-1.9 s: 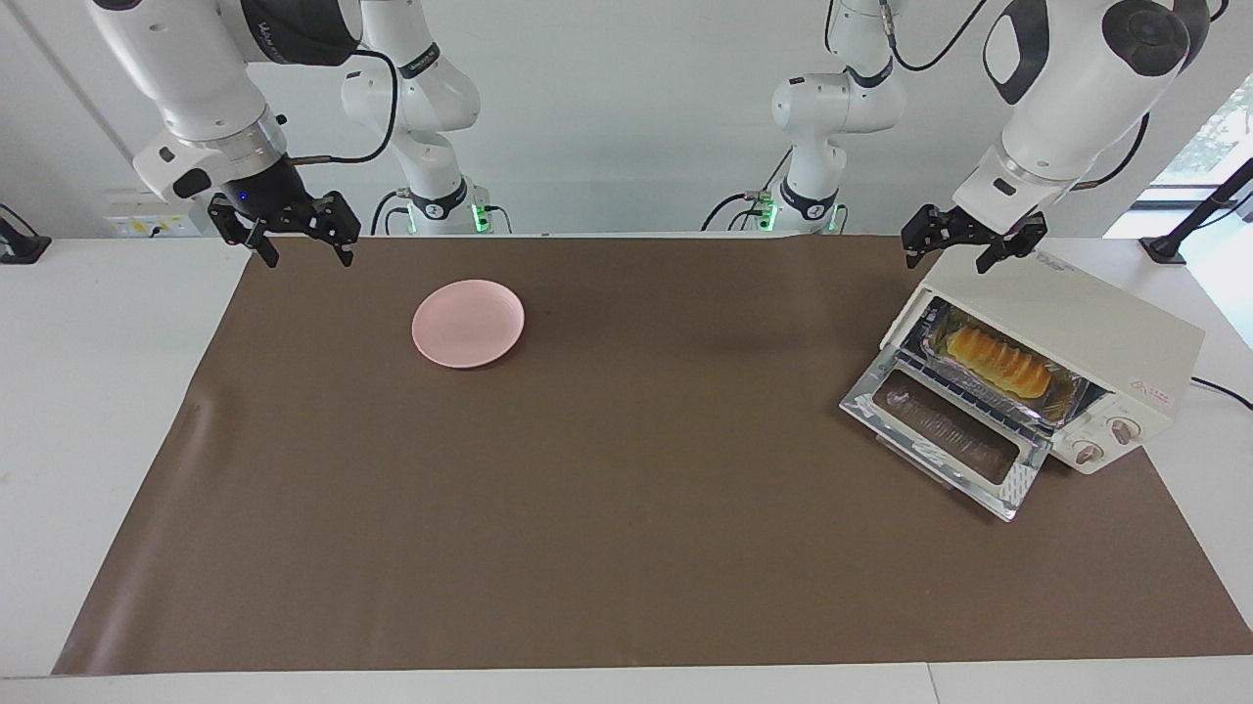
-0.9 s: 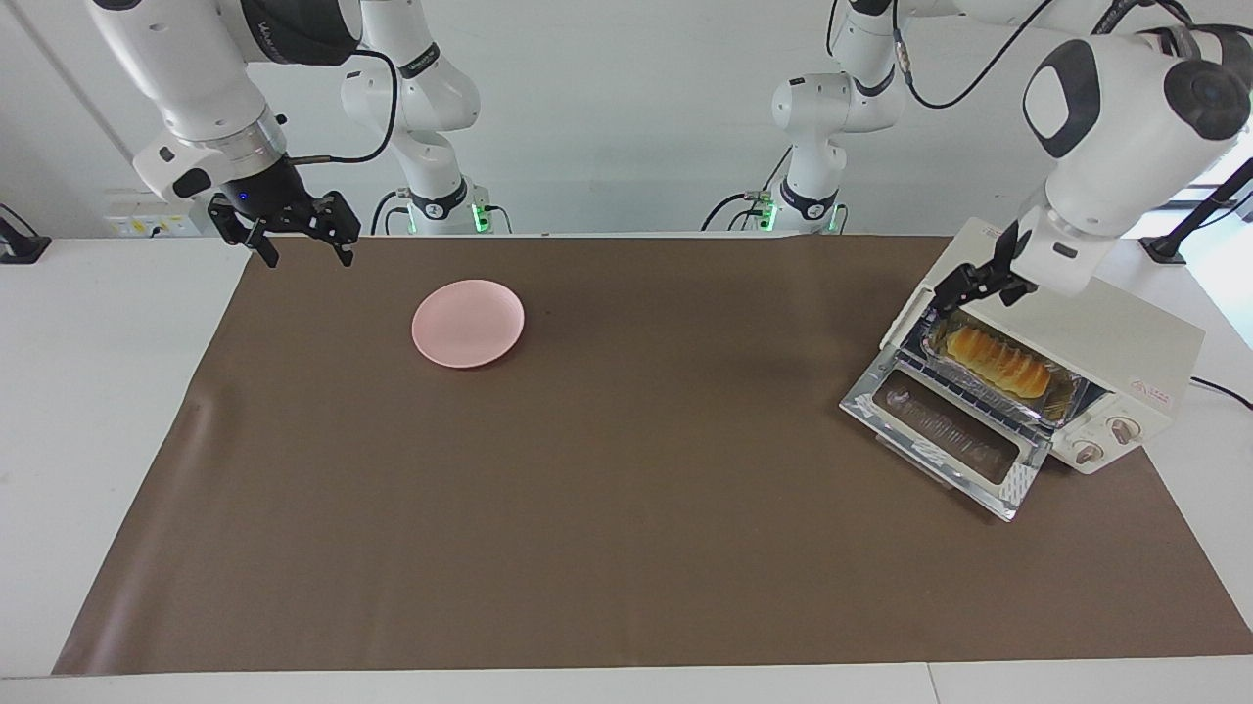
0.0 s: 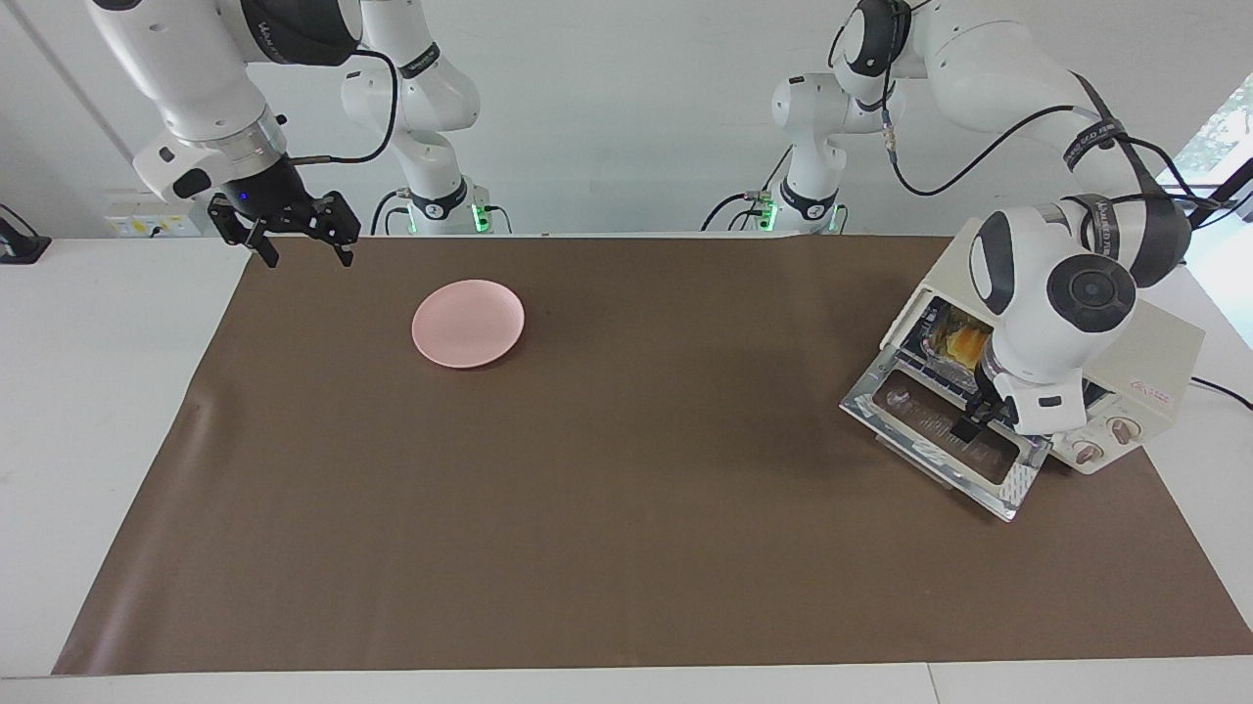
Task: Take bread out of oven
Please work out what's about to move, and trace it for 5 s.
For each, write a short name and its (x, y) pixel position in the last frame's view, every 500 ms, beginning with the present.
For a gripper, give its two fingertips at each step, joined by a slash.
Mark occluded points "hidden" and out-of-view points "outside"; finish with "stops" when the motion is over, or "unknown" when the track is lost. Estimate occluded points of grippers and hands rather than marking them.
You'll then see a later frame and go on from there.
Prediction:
yellow ridged bread loaf: (999, 362) (999, 362) (999, 362) (998, 362) (991, 375) (911, 395) (794, 381) (721, 370) (665, 360) (634, 364) (615, 360)
aluminium foil tray: (997, 366) (997, 366) (997, 366) (996, 366) (989, 379) (907, 395) (790, 379) (719, 368) (663, 354) (629, 356) (609, 352)
robot's left gripper: (966, 428)/(1000, 382) (956, 429)/(989, 384) (957, 428)/(988, 384) (970, 416)/(986, 391) (976, 412)/(977, 411) (872, 424)/(873, 424) (754, 406)/(755, 405) (677, 385)/(678, 384) (618, 369)/(619, 369) (585, 364)/(586, 364) (569, 360)/(570, 360)

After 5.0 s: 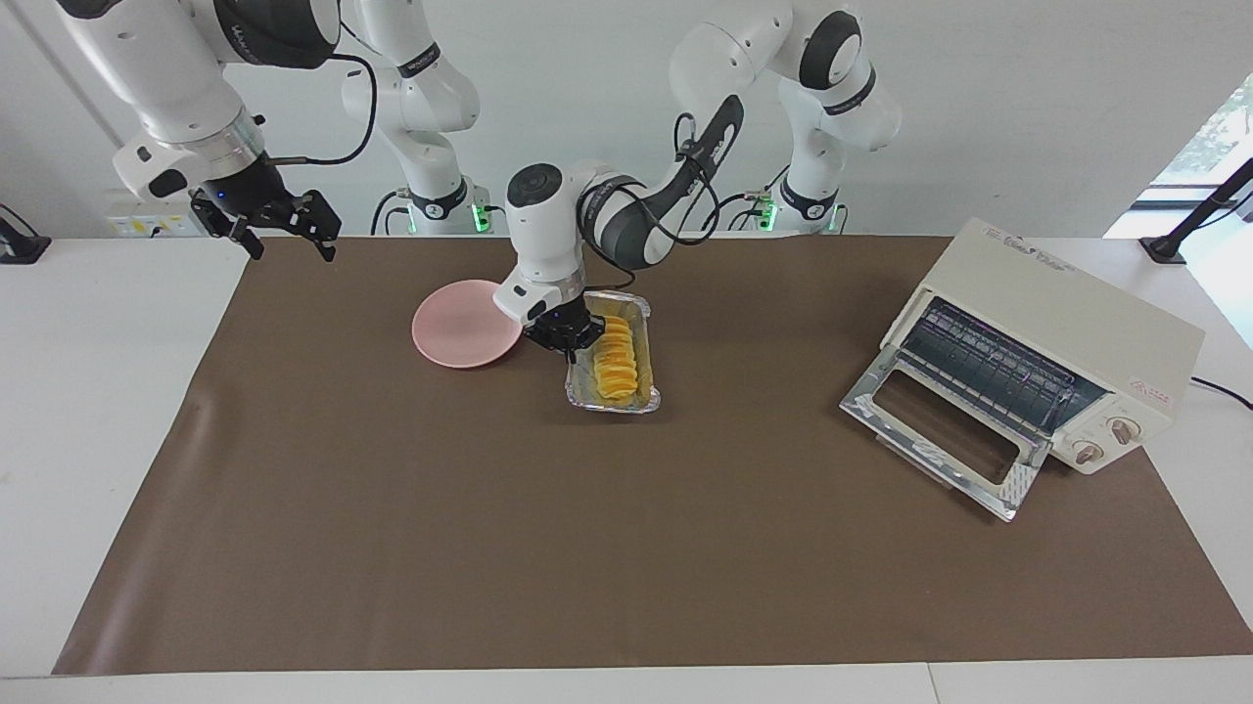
yellow ridged bread loaf: (615, 360) (611, 364) (609, 366) (609, 366) (609, 366) (609, 366) (609, 366) (604, 368) (556, 388) (508, 408) (466, 427)
aluminium foil tray: (609, 352) (604, 358) (601, 360) (601, 360) (601, 360) (601, 360) (601, 360) (596, 362) (545, 382) (495, 403) (450, 421)
robot's left gripper: (569, 360)/(570, 360) (561, 368)/(566, 368) (541, 370)/(587, 364) (652, 387)/(712, 377) (834, 357)/(901, 355) (905, 296)/(973, 293) (921, 278)/(989, 277) (920, 271)/(987, 271) stops
robot's right gripper: (261, 254)/(328, 256) (282, 266)/(348, 267) (282, 273)/(349, 273) (303, 292)/(369, 284) (448, 344)/(507, 330) (536, 366)/(591, 359) (535, 374)/(586, 372) (559, 370)/(580, 371) (564, 374)/(565, 374) (449, 401)/(450, 401) (418, 424)/(419, 424)

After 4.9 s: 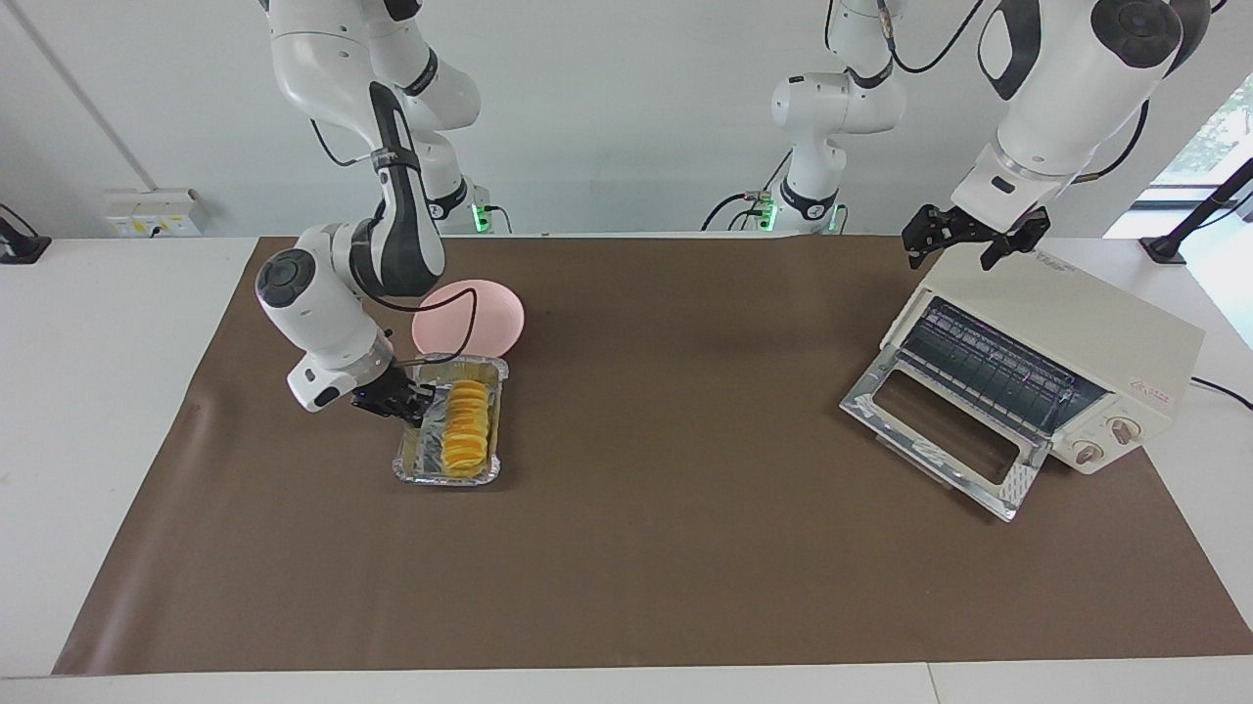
yellow ridged bread loaf: (466, 426) (468, 428) (468, 428) (468, 428) (468, 428) (465, 425) (459, 392) (452, 312) (456, 295) (463, 309) (470, 323)
robot's right gripper: (416, 423)/(417, 423) (406, 417)/(439, 416) (439, 409)/(493, 401) (435, 410)/(487, 404) (440, 412)/(480, 407) (458, 412)/(464, 412) (451, 373)/(455, 373) (442, 279)/(446, 278) (452, 273)/(456, 272) (462, 302)/(466, 302) (445, 309)/(480, 307)

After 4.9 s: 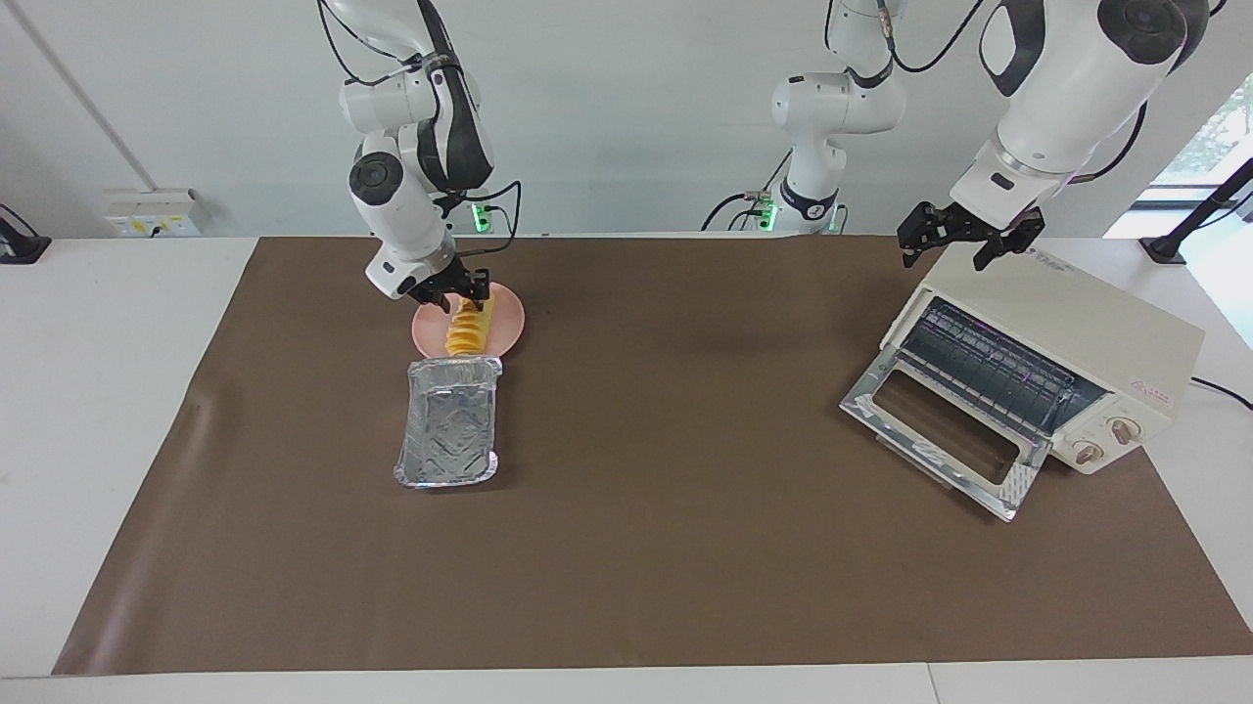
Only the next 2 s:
robot's right gripper: (450, 310)/(479, 307) (359, 289)/(417, 288) (267, 258)/(340, 257) (250, 275)/(323, 275) (251, 269)/(323, 270)

